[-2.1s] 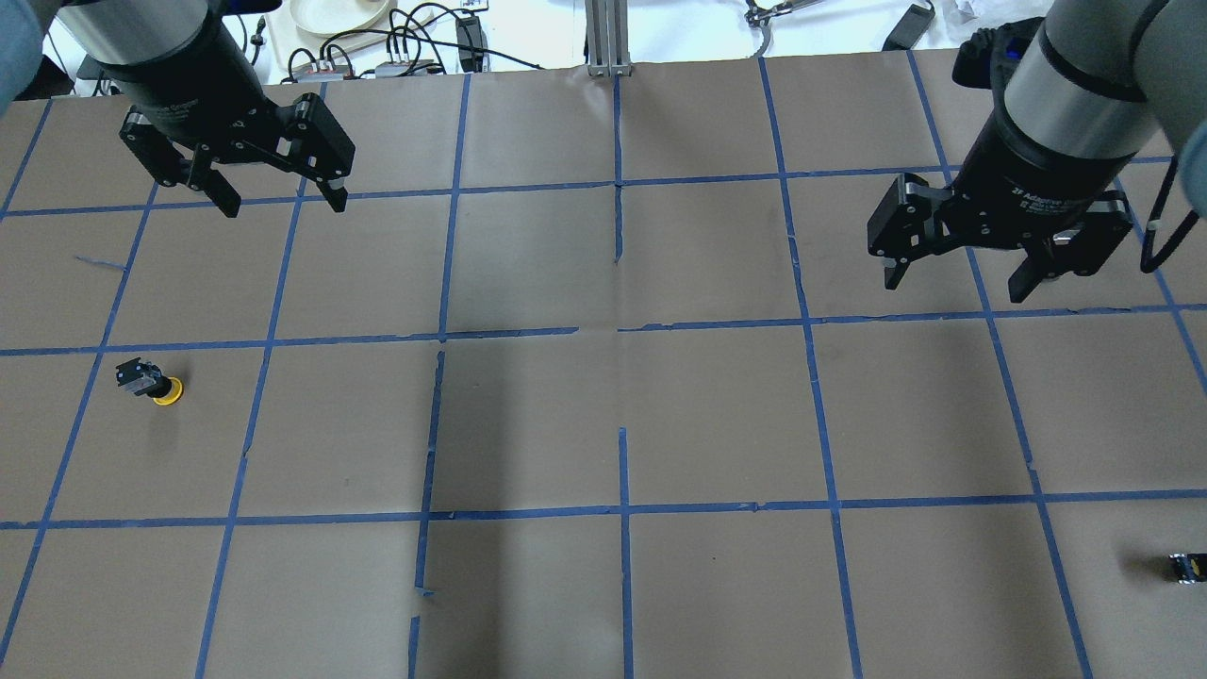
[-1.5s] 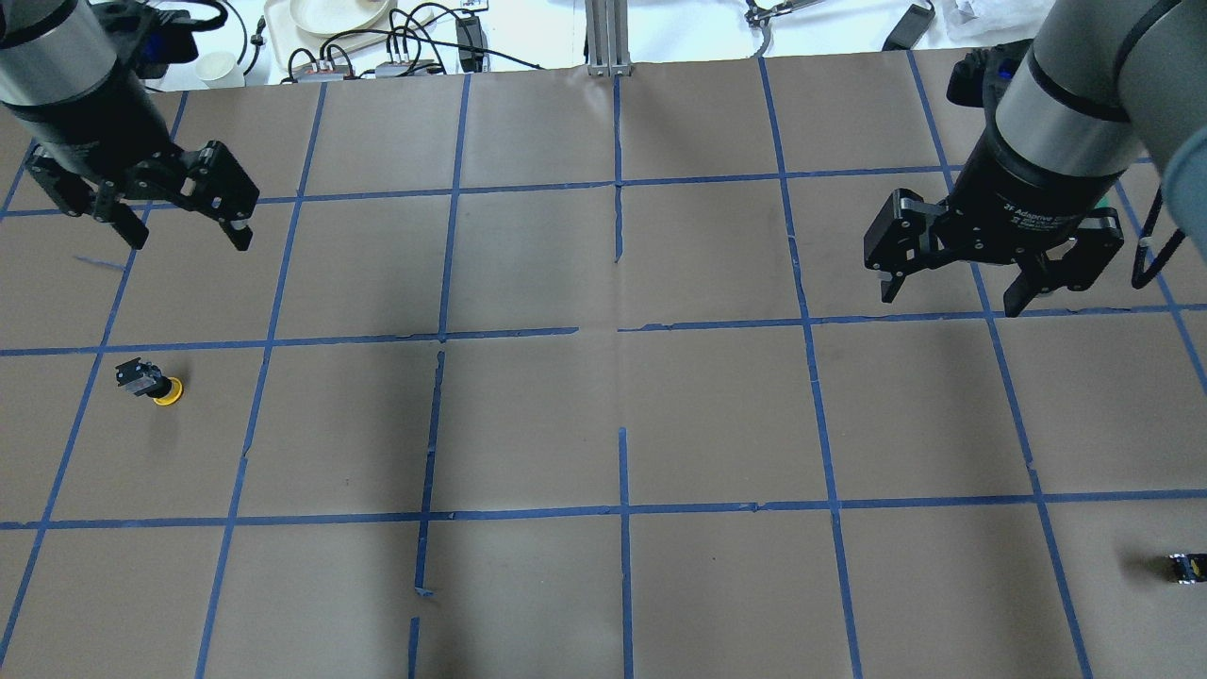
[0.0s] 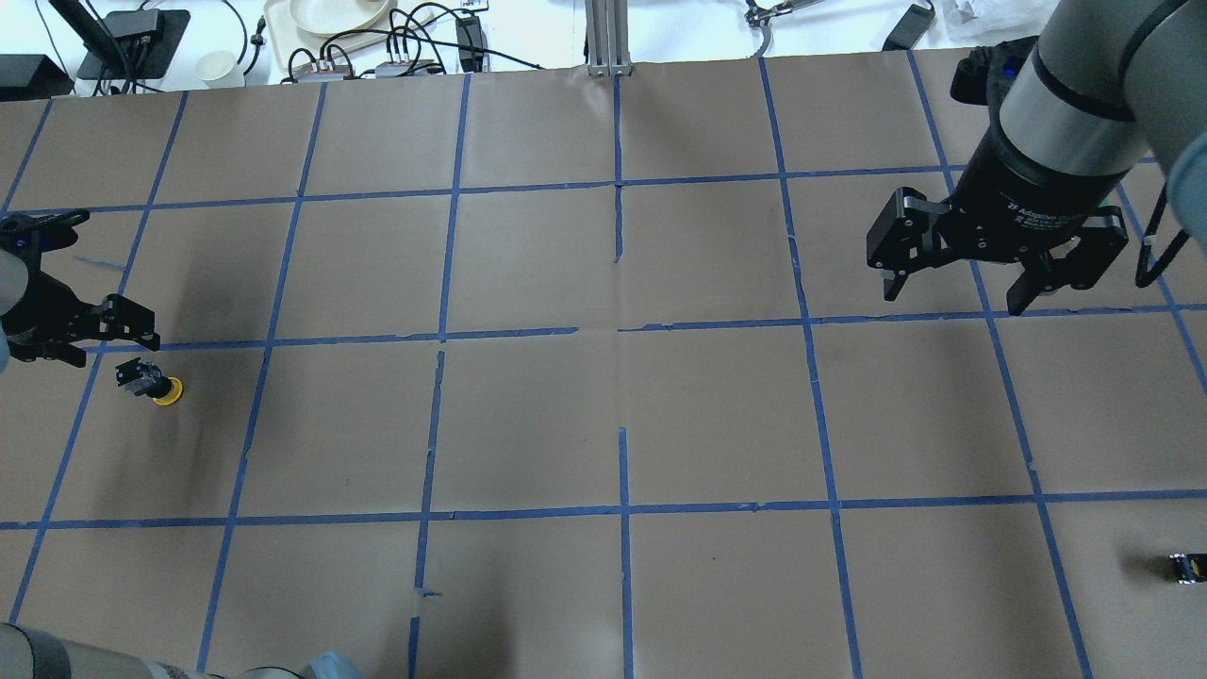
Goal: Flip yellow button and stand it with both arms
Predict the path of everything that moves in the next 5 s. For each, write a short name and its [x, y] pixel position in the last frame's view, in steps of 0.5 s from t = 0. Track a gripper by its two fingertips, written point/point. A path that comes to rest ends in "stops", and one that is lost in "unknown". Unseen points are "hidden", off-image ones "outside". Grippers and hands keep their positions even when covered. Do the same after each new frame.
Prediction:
yellow push button: [149, 383] [149, 383] [149, 383] [151, 383] [164, 369] [252, 302] [358, 224] [448, 151] [495, 91] [532, 55] [554, 36]
robot's left gripper: [83, 359]/[152, 343] [94, 371]/[161, 356] [105, 380]/[171, 364] [122, 386]/[171, 374] [141, 374]/[169, 367] [226, 337]/[251, 329] [336, 249]/[353, 229] [442, 161]/[452, 125] [493, 107]/[498, 63] [531, 72]/[532, 21] [550, 59]/[550, 6]
robot's right gripper: [892, 292]/[1004, 306] [888, 292]/[1000, 306] [886, 282]/[997, 301] [887, 261]/[999, 280] [885, 273]/[997, 293] [859, 295]/[970, 330] [773, 259]/[861, 338] [706, 166]/[765, 277] [673, 58]/[706, 188] [657, 9]/[675, 140] outside/[636, 119]

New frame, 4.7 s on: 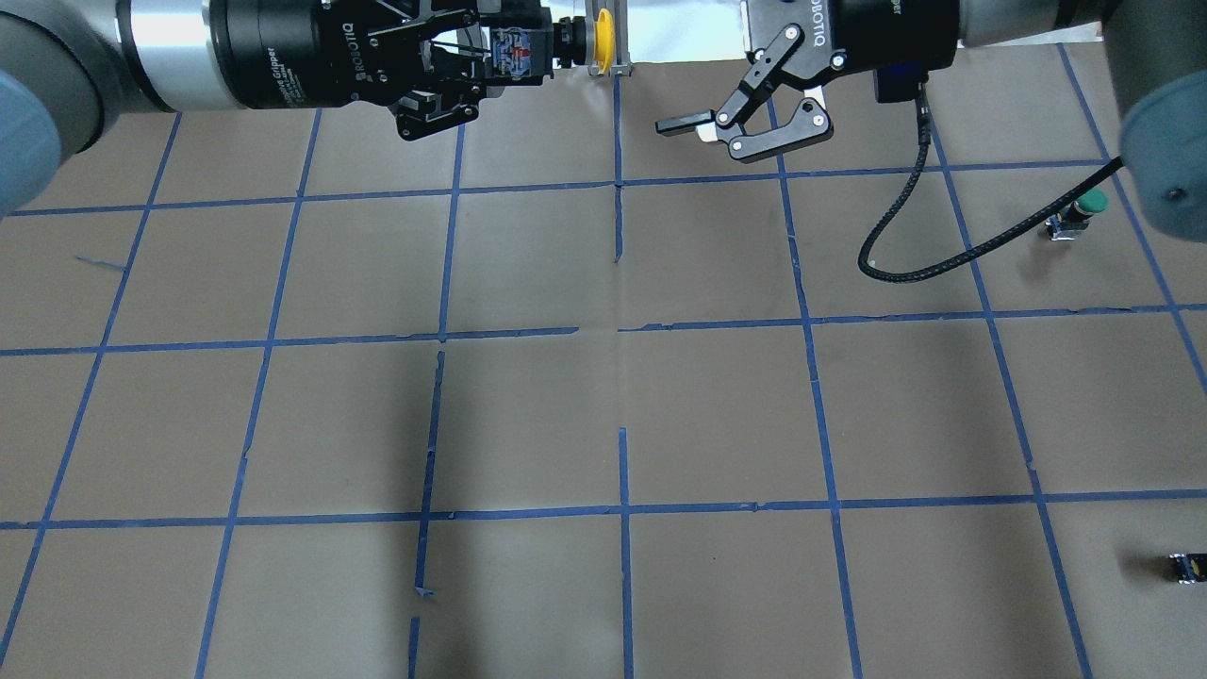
yellow push button: [549, 45] [558, 33] [562, 28] [566, 25] [570, 21] [574, 18] [663, 11] [759, 106] [899, 222] [1022, 264] [1116, 299]
robot's left gripper: [546, 67]/[545, 15] [552, 54]/[550, 1] [556, 52]/outside [557, 51]/outside [558, 52]/outside [543, 78]/outside [522, 104]/outside [486, 164]/[542, 91] [377, 194]/[454, 152] [312, 196]/[400, 181] [298, 195]/[388, 186]
robot's right gripper: outside/[657, 124] outside/[626, 113] outside/[615, 87] outside/[606, 77] outside/[597, 58] outside/[600, 56] outside/[696, 36] [783, 81]/[795, 125] [900, 196]/[930, 223] [1030, 242]/[1068, 261] [1120, 275]/[1158, 293]

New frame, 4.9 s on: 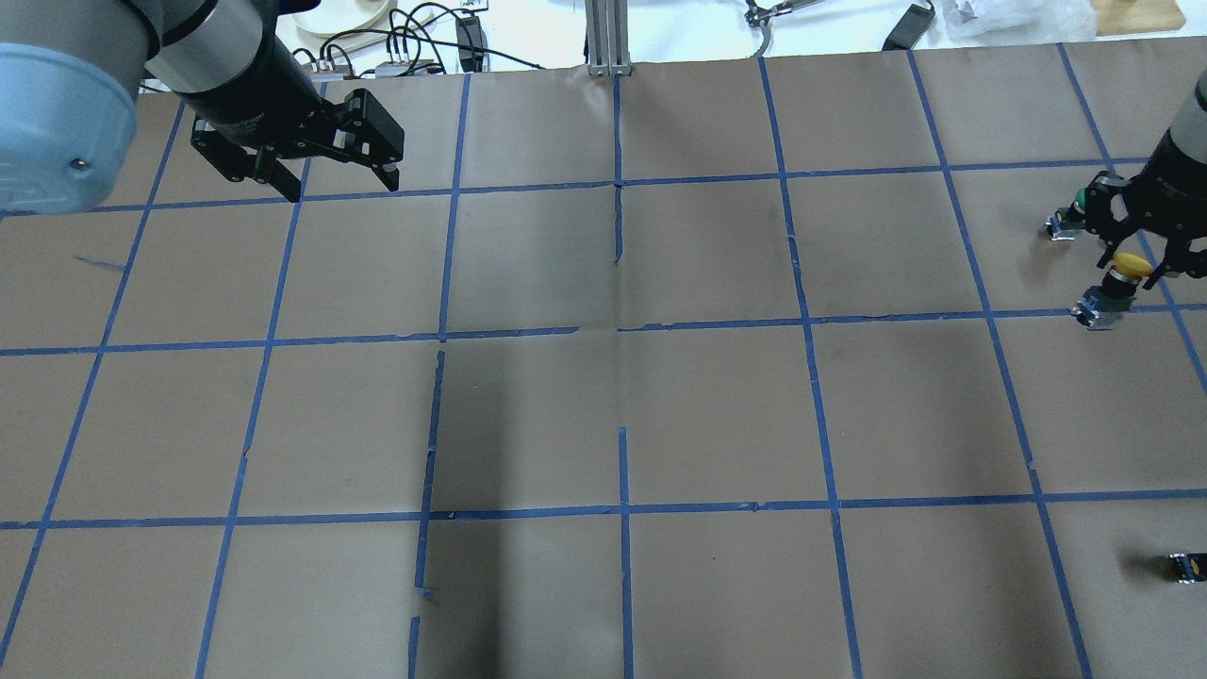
yellow push button: [1113, 290] [1125, 326] [1130, 348] [1138, 364] stops
robot's left gripper: [302, 194]/[391, 184] [280, 195]/[372, 186] [272, 191]/[365, 182] stops
robot's right gripper: [1108, 265]/[1147, 284] [1123, 302]/[1159, 320] [1116, 322]/[1150, 341] [1132, 335]/[1166, 355] [1134, 338]/[1167, 358] [1131, 339]/[1167, 360] [1125, 336]/[1178, 365] [1118, 315]/[1205, 352] [1080, 252]/[1175, 286] [925, 220]/[1032, 236] [854, 272]/[961, 277]

